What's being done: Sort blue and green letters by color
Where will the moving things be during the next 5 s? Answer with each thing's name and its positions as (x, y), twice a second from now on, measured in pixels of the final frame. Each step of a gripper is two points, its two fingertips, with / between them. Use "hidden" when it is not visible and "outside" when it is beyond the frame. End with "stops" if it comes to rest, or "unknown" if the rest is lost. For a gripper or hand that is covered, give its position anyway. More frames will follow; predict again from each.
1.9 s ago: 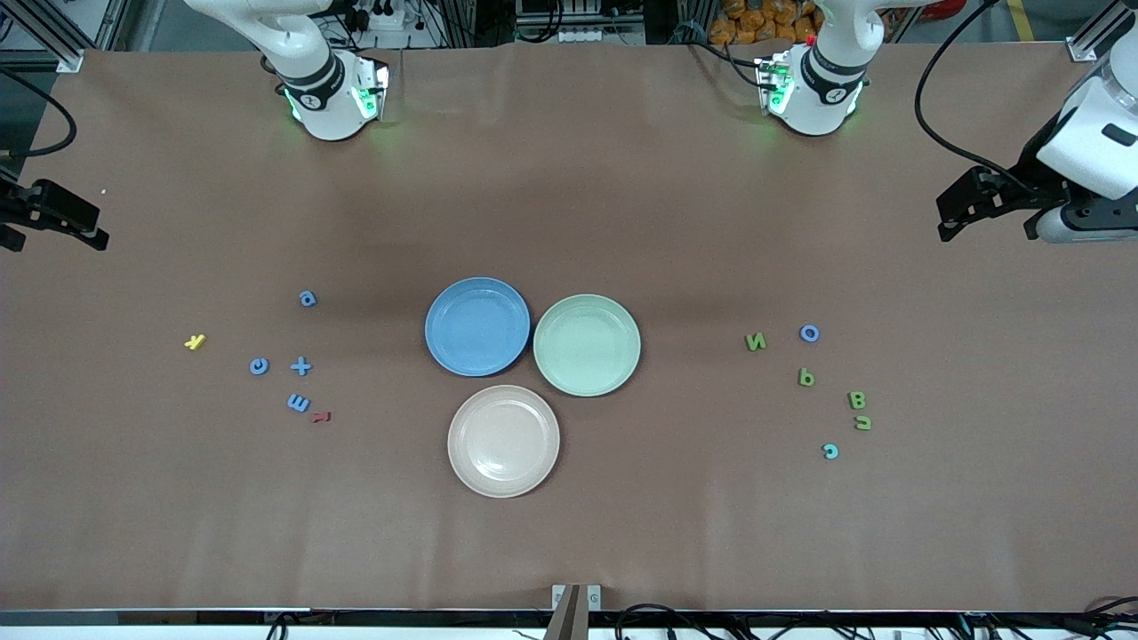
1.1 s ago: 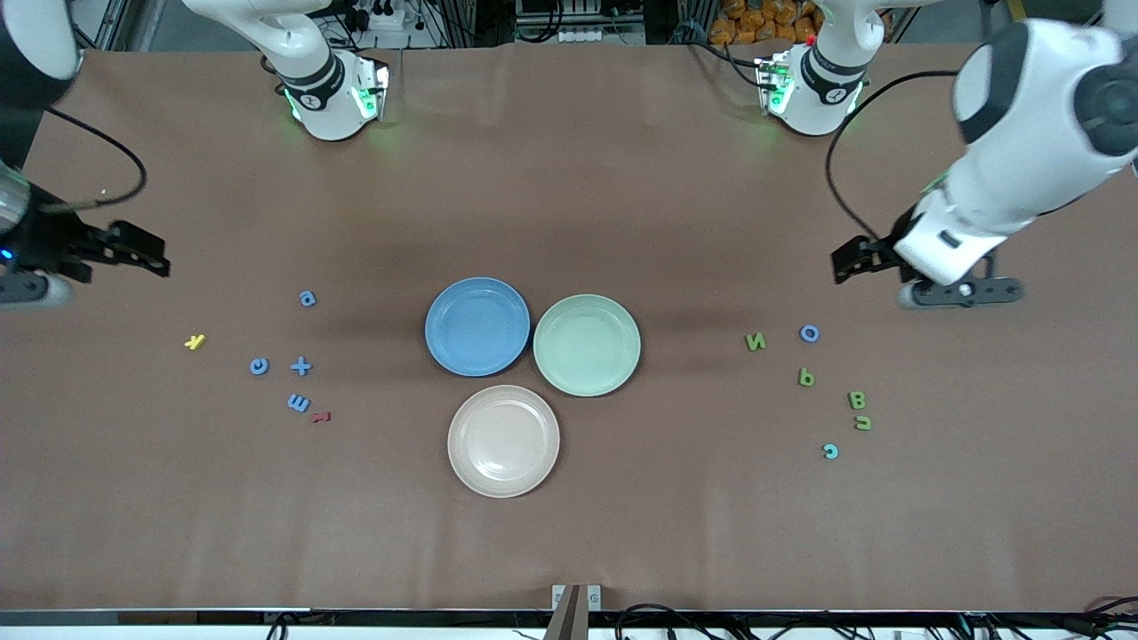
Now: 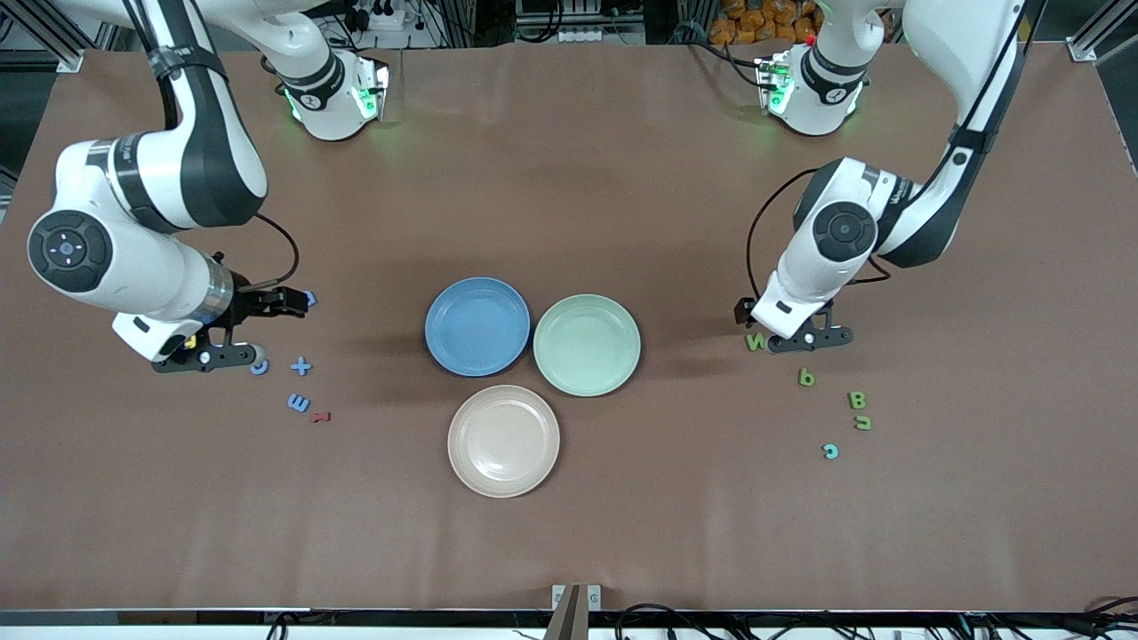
green letter N: (756, 341) (756, 341) hidden hidden hidden hidden hidden hidden hidden (587, 331) (587, 331)
robot's left gripper: (748, 324)/(793, 318) (736, 335)/(776, 331) (733, 341)/(770, 336) (734, 342)/(768, 338) (744, 346)/(774, 342) (745, 346)/(768, 343) (745, 346)/(760, 344) (675, 329)/(691, 327) (602, 316)/(619, 314) (576, 325)/(617, 319) (654, 338)/(706, 338)
robot's right gripper: (242, 318)/(300, 311) (237, 333)/(292, 330) (251, 345)/(303, 340) (271, 340)/(321, 327) (276, 306)/(320, 286) (287, 309)/(328, 286) (272, 314)/(311, 291) (282, 314)/(321, 290) stops

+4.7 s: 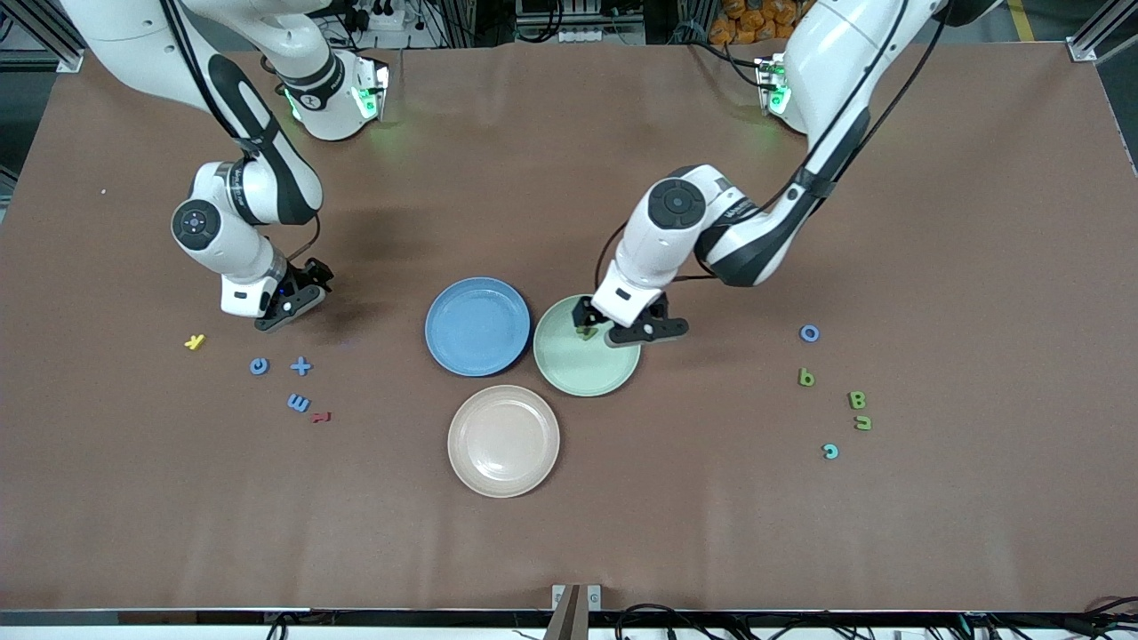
robot's left gripper: (587, 331)/(634, 325) (682, 338)/(735, 342) (763, 345)/(813, 355) (774, 354)/(817, 363) (789, 364)/(827, 372) (786, 368)/(824, 377) (786, 373)/(821, 381) (788, 375)/(820, 382) (788, 376)/(818, 383) (794, 379)/(810, 382) (793, 380)/(806, 383)
robot's right gripper: (288, 313)/(326, 289) (289, 311)/(325, 288) (301, 305)/(312, 298) (301, 313)/(312, 306) (311, 330)/(323, 323) (387, 327)/(400, 322) (460, 319)/(479, 317) (433, 335)/(479, 329) (357, 369)/(402, 353) (296, 390)/(335, 358) (278, 388)/(312, 354)

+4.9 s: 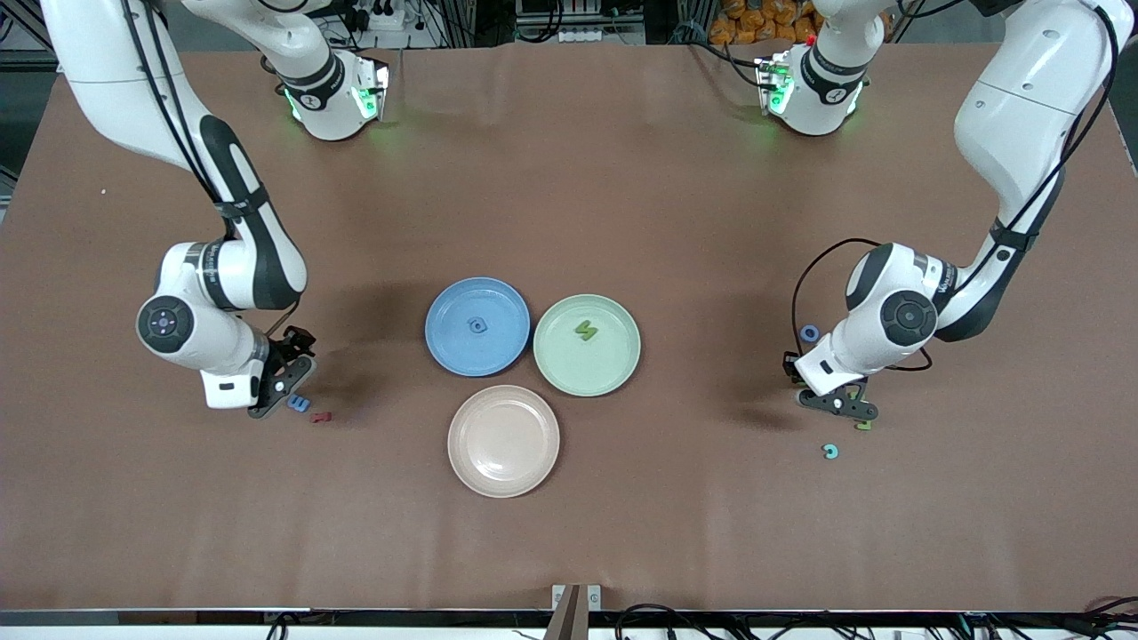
robot's left gripper: (794, 380)/(808, 383) (742, 371)/(756, 374) (662, 348)/(675, 350) (602, 329)/(617, 329) (596, 341)/(643, 342) (673, 359)/(724, 357) (763, 374)/(812, 368) (803, 381)/(852, 375) (826, 385)/(873, 383) (829, 386)/(871, 388) (836, 387)/(876, 391)
robot's right gripper: (275, 389)/(309, 354) (284, 384)/(317, 350) (282, 384)/(315, 350) (285, 383)/(314, 353) (294, 377)/(307, 364) (305, 383)/(317, 371) (365, 371)/(379, 361) (473, 335)/(489, 329) (478, 326)/(511, 317) (425, 353)/(471, 339) (341, 391)/(382, 364)

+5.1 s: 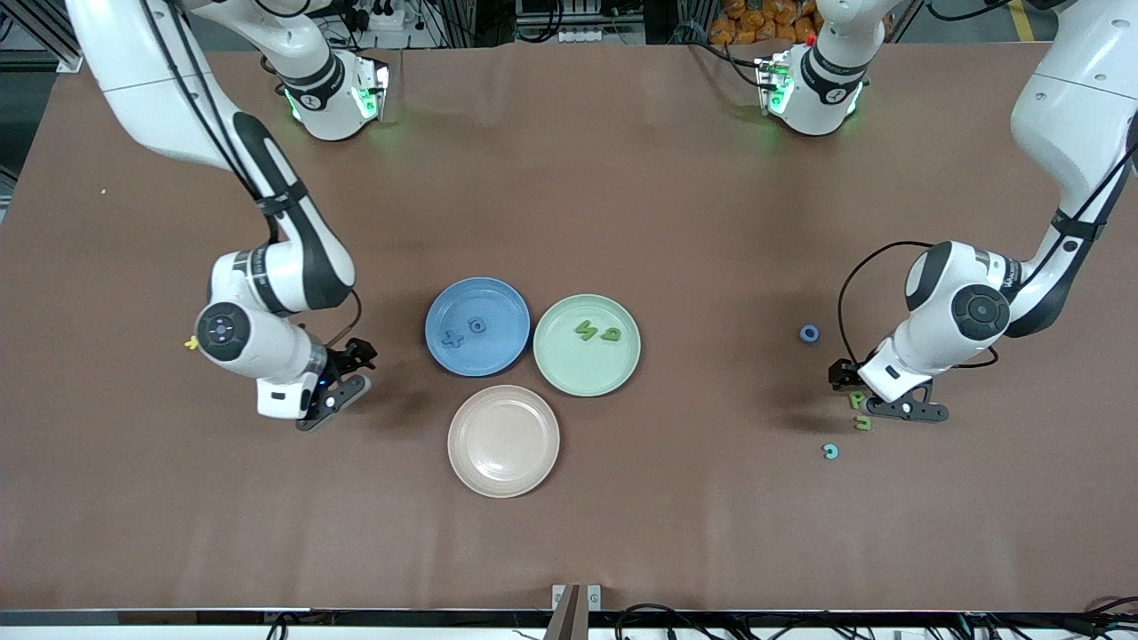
robot's left gripper: (836, 388)/(876, 392) (837, 389)/(874, 394) (842, 394)/(879, 400) (842, 397)/(875, 402) (844, 403)/(872, 408) (851, 406)/(865, 409) (842, 404)/(855, 407) (802, 391)/(815, 392) (730, 369)/(744, 367) (650, 342)/(664, 339) (605, 332)/(618, 328)
robot's right gripper: (330, 397)/(368, 367) (272, 424)/(304, 384) (259, 429)/(290, 388) (271, 436)/(300, 395) (275, 436)/(303, 395) (279, 432)/(305, 394) (288, 423)/(296, 411) (307, 412)/(315, 400) (367, 364)/(378, 354) (441, 320)/(456, 315) (416, 323)/(462, 311)

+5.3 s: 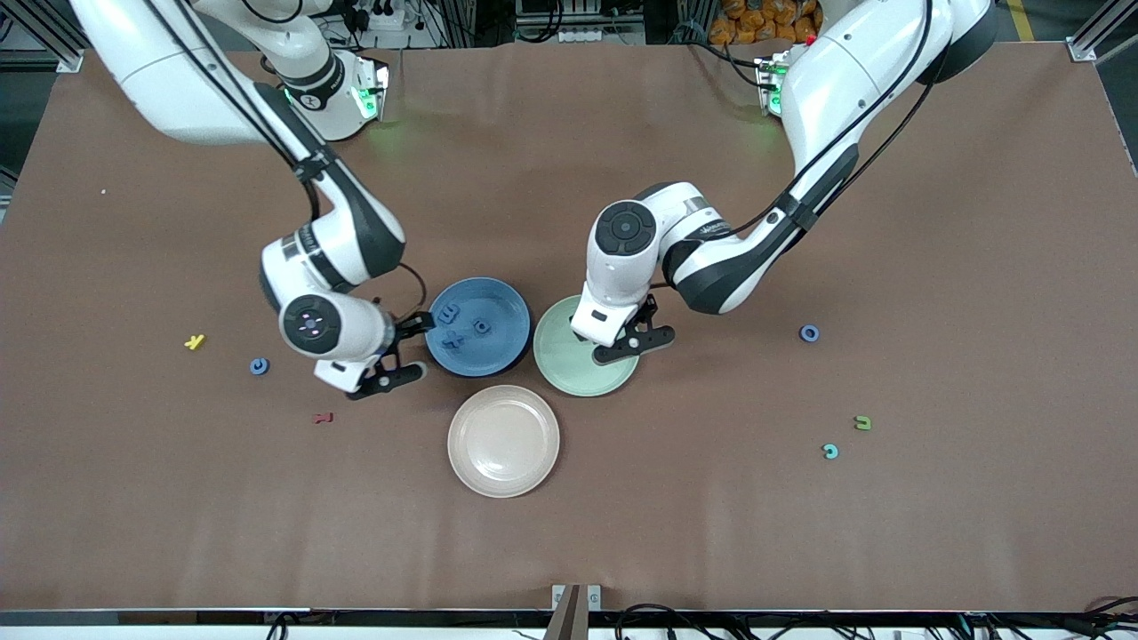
robot's left gripper: (593, 338)/(623, 329) (585, 352)/(634, 337) (610, 366)/(663, 355) (647, 366)/(703, 368) (746, 373)/(802, 388) (835, 372)/(888, 393) (855, 378)/(902, 401) (854, 386)/(898, 408) (862, 404)/(901, 414) (851, 417)/(887, 421) (845, 425)/(879, 427)
robot's right gripper: (376, 344)/(421, 328) (306, 376)/(351, 354) (263, 380)/(308, 362) (232, 372)/(277, 360) (241, 366)/(285, 356) (235, 364)/(279, 355) (234, 366)/(279, 357) (236, 368)/(279, 359) (249, 370)/(266, 365) (255, 375)/(272, 370) (307, 376)/(324, 373)

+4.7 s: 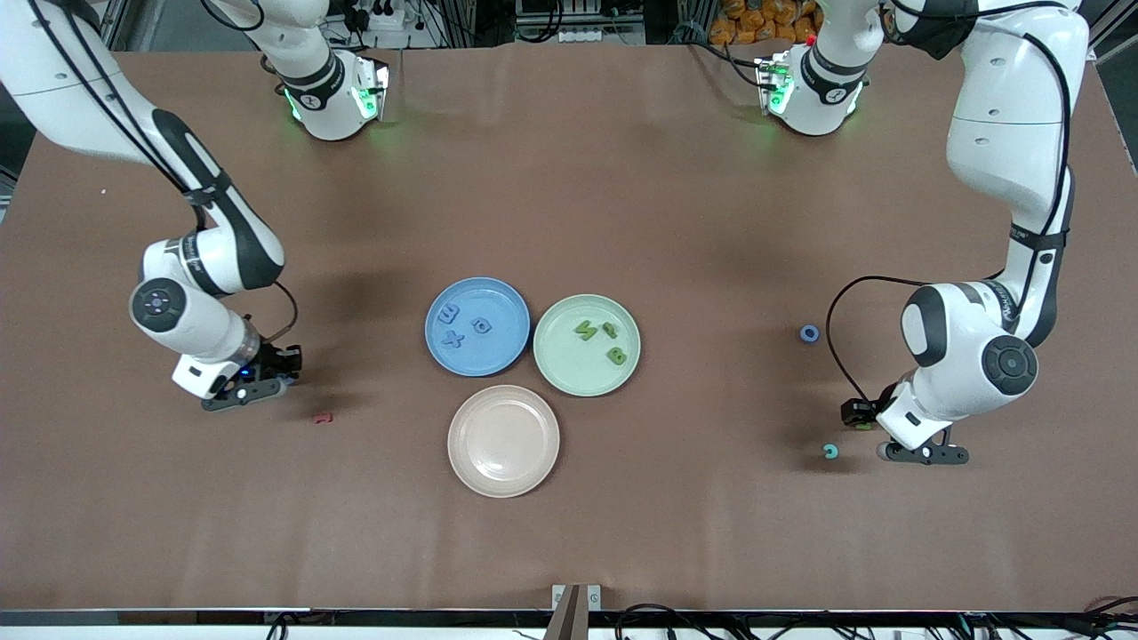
robot's left gripper: (846, 422)/(881, 424) (847, 431)/(880, 432) (847, 432)/(878, 433) (845, 427)/(874, 428) (853, 426)/(869, 427) (850, 427)/(865, 428) (794, 407)/(808, 409) (666, 363)/(681, 361) (606, 335)/(620, 332) (570, 338)/(603, 331) (600, 363)/(652, 360)
robot's right gripper: (277, 379)/(293, 375) (337, 362)/(354, 360) (421, 322)/(437, 323) (487, 289)/(504, 294) (472, 289)/(515, 302) (445, 309)/(490, 320) (358, 363)/(406, 368) (307, 371)/(358, 374) (247, 346)/(304, 344) (182, 305)/(246, 300) (148, 297)/(217, 290)

